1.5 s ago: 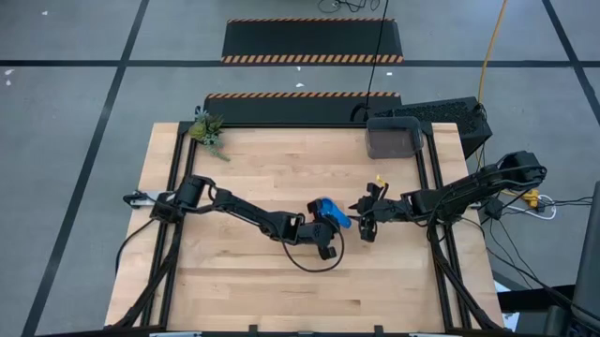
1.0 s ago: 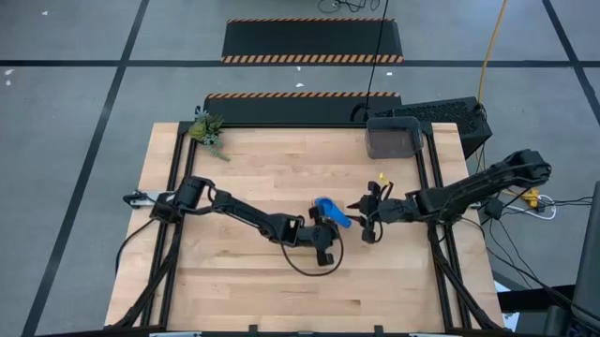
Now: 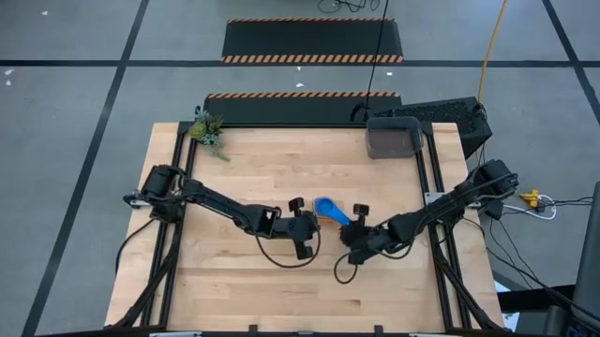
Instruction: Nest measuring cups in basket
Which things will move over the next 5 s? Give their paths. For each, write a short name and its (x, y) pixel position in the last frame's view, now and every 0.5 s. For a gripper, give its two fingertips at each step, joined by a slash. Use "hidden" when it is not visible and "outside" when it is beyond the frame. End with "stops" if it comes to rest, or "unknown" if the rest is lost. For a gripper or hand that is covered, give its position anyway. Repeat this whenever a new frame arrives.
robot's left gripper: (319, 227)/(319, 229) (319, 226)/(319, 227) (315, 208)/(316, 210) (293, 189)/(293, 191) (277, 188)/(278, 190) (273, 186)/(274, 187) (268, 188)/(268, 189) stops
robot's right gripper: (340, 231)/(340, 229) (341, 225)/(342, 224) (347, 223)/(346, 222) (361, 210)/(361, 210) (368, 215)/(368, 215) (371, 225)/(371, 225) (370, 226)/(370, 226) (371, 230)/(371, 230) (375, 228)/(375, 228) (381, 225)/(381, 225) (383, 224)/(383, 224)

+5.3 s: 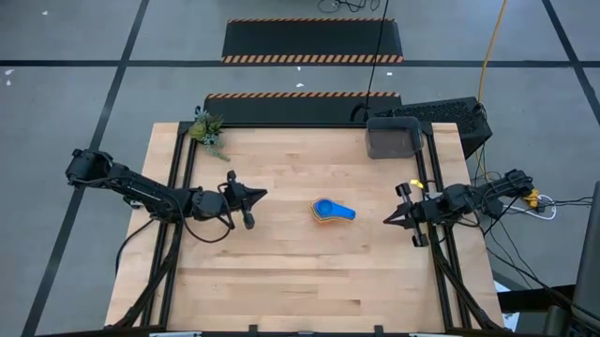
robot's left gripper: (267, 191)/(268, 192) (268, 190)/(268, 191) (268, 190)/(268, 192) (266, 191)/(267, 192) (252, 192)/(252, 194) (247, 196)/(247, 198) (239, 199)/(240, 200) (231, 199)/(231, 200) stops
robot's right gripper: (382, 225)/(382, 225) (378, 215)/(378, 215) (374, 201)/(374, 201) stops

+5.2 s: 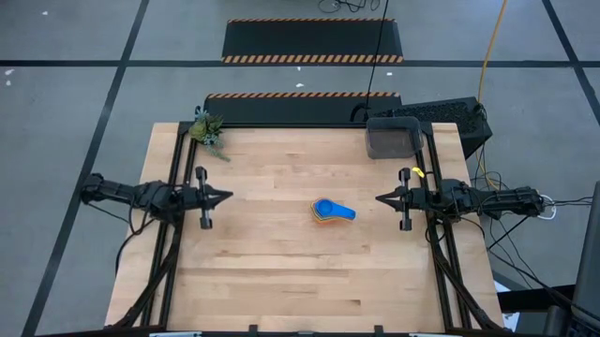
robot's left gripper: (234, 195)/(234, 195) (236, 194)/(236, 194) (236, 195)/(236, 195) (235, 193)/(235, 195) (235, 193)/(235, 195) (232, 182)/(233, 185) (234, 184)/(234, 187) (235, 188)/(235, 190) (239, 185)/(240, 187) (248, 187)/(249, 190) (250, 189)/(251, 191)
robot's right gripper: (374, 201)/(374, 201) (374, 201)/(374, 201) (374, 201)/(374, 201) (374, 201)/(374, 201) (374, 201)/(374, 201) (375, 199)/(375, 199) (375, 198)/(375, 198) (375, 197)/(375, 197) (369, 195)/(369, 194) (351, 207)/(353, 197) (333, 218)/(336, 197)

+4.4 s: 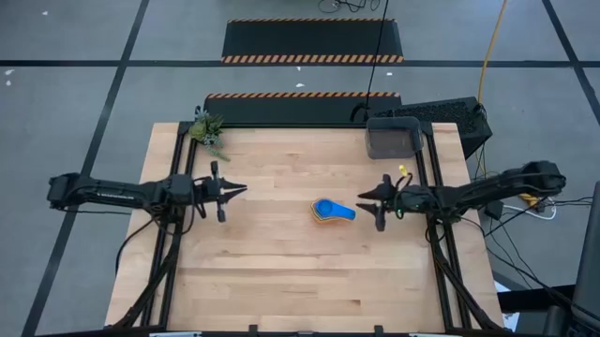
small blue measuring cup: (332, 209) (332, 209) (332, 209) (332, 209) (332, 209) (332, 209) (331, 210) (331, 207) (330, 201) (338, 180) (351, 150)
light blue measuring cup: (331, 210) (331, 210) (331, 210) (331, 210) (331, 210) (331, 210) (330, 211) (330, 209) (330, 204) (330, 201) (331, 197)
orange measuring cup: (329, 213) (329, 213) (329, 213) (329, 213) (329, 213) (329, 214) (328, 215) (328, 214) (328, 213) (332, 221) (337, 231)
robot's left gripper: (247, 187)/(248, 190) (250, 189)/(251, 191) (250, 189)/(251, 191) (250, 189)/(251, 191) (250, 189)/(251, 191) (250, 189)/(251, 191) (250, 187)/(251, 189) (248, 173)/(248, 175) (248, 162)/(249, 164) (264, 171)/(266, 179) (271, 175)/(274, 187)
robot's right gripper: (356, 203)/(358, 196) (333, 217)/(337, 196) (337, 220)/(341, 201) (339, 222)/(341, 207) (341, 221)/(342, 205) (339, 220)/(340, 207) (339, 217)/(340, 210) (337, 213)/(337, 207) (333, 205)/(334, 199) (338, 196)/(339, 195) (341, 198)/(341, 198)

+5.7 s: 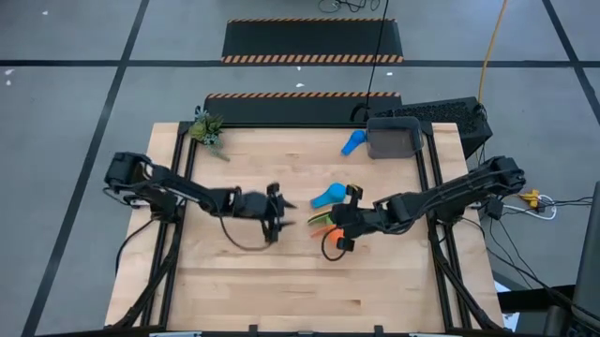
robot's left gripper: (296, 207)/(296, 221) (301, 217)/(301, 236) (296, 208)/(297, 226) (295, 197)/(297, 214) stops
robot's right gripper: (330, 214)/(330, 214) (325, 226)/(326, 220) (316, 236)/(317, 219) (310, 241)/(309, 223) (311, 242)/(310, 222) (312, 239)/(310, 220) (316, 238)/(313, 219) (313, 236)/(310, 218) (314, 233)/(311, 212) (319, 232)/(316, 211) (320, 229)/(318, 215)

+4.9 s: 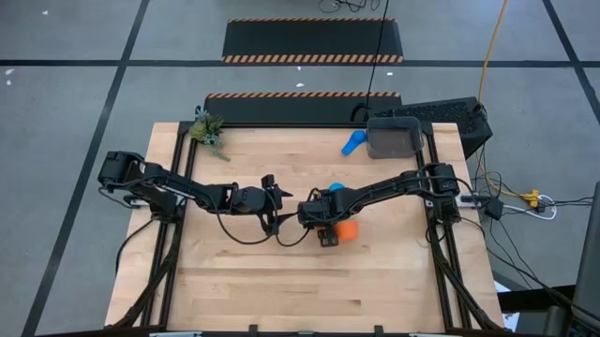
yellow measuring cup: hidden (340, 218) hidden (337, 237) (337, 238) (338, 243) (341, 247) (336, 247) (334, 245) (321, 232) (287, 199)
orange measuring cup: (344, 229) (344, 229) (344, 229) (343, 242) (340, 244) (342, 249) (344, 253) (339, 250) (337, 246) (327, 232) (289, 197)
robot's left gripper: (292, 196)/(294, 213) (293, 196)/(294, 213) (292, 196)/(294, 213) (294, 199)/(294, 217) (301, 214)/(298, 234) (309, 221)/(305, 245) (326, 232)/(324, 257) (336, 242)/(330, 262) (332, 255)/(330, 258) (322, 241)/(321, 243) (281, 204)/(282, 206)
robot's right gripper: (321, 230)/(319, 214) (320, 225)/(319, 219) (318, 223)/(317, 221) (313, 236)/(313, 234) (323, 239)/(322, 238) (337, 249)/(336, 247) (344, 257)/(343, 255) (334, 254)/(333, 253) (334, 256)/(332, 253) (324, 246)/(319, 236) (323, 211)/(324, 195)

